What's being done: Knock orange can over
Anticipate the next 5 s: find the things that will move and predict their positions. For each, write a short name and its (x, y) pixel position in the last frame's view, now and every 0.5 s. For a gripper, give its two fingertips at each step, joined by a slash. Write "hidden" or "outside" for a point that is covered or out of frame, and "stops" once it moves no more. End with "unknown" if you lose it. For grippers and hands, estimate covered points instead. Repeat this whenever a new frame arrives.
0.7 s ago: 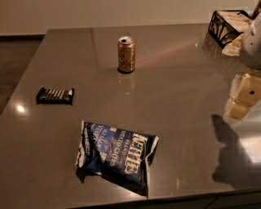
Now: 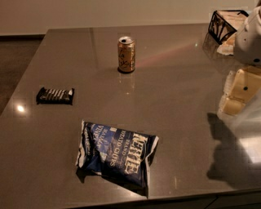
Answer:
orange soda can: (126, 55) (126, 55) (126, 55) (126, 55) (126, 55) (126, 55) (125, 55) (125, 55) (127, 52) (131, 54) (132, 61)
robot gripper: (224, 118)/(227, 90) (190, 101)/(197, 73) (156, 84)/(168, 57) (138, 77)/(152, 50) (122, 71)/(139, 46) (118, 65)/(132, 46) (115, 59)/(126, 46) (114, 54)/(123, 45) (116, 51)/(124, 42) (121, 55)/(127, 46) (122, 65)/(127, 54)

